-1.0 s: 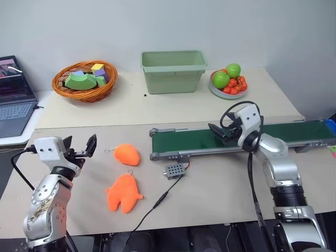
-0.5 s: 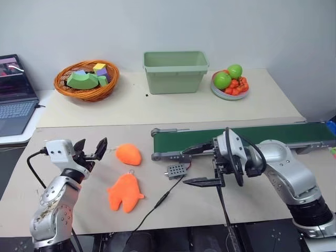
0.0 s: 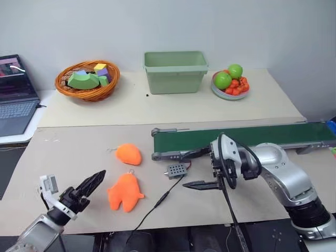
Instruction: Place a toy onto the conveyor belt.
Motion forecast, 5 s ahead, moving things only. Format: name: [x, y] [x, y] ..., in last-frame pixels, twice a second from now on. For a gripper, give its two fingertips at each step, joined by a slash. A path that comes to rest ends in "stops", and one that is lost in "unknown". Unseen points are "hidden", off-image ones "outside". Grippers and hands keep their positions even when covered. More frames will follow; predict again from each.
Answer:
orange plush toy with legs: [125, 192] [127, 192] [135, 190] [138, 186] [135, 169] [137, 135] [158, 121] [165, 135] [182, 138] [207, 137] [235, 135]
left gripper: [106, 170]/[103, 176] [120, 188]/[117, 196] [139, 190]/[135, 198] [140, 188]/[137, 193] [133, 172]/[131, 176] [133, 139]/[131, 144] [153, 121]/[150, 126] [161, 135]/[158, 138] [163, 130]/[161, 143] [156, 132]/[158, 148] [147, 137]/[154, 153]
right gripper: [181, 157]/[182, 185] [182, 156]/[181, 183] [182, 156]/[181, 182] [183, 155]/[181, 180] [184, 153]/[182, 178] [184, 153]/[181, 177] [184, 152]/[180, 175] [185, 152]/[181, 175] [186, 151]/[181, 174] [188, 150]/[182, 173] [190, 149]/[183, 171]

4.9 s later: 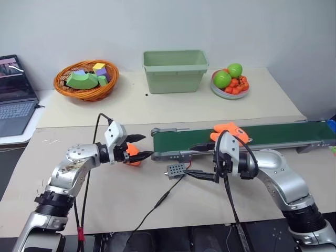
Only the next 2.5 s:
orange plush toy with legs: [230, 135] [257, 133] [286, 132] [310, 130] [334, 128] [335, 151]
right gripper: [189, 149]/[183, 171] [192, 148]/[185, 170] [192, 148]/[186, 170] [192, 148]/[186, 170] [194, 149]/[188, 170] [195, 150]/[190, 171]

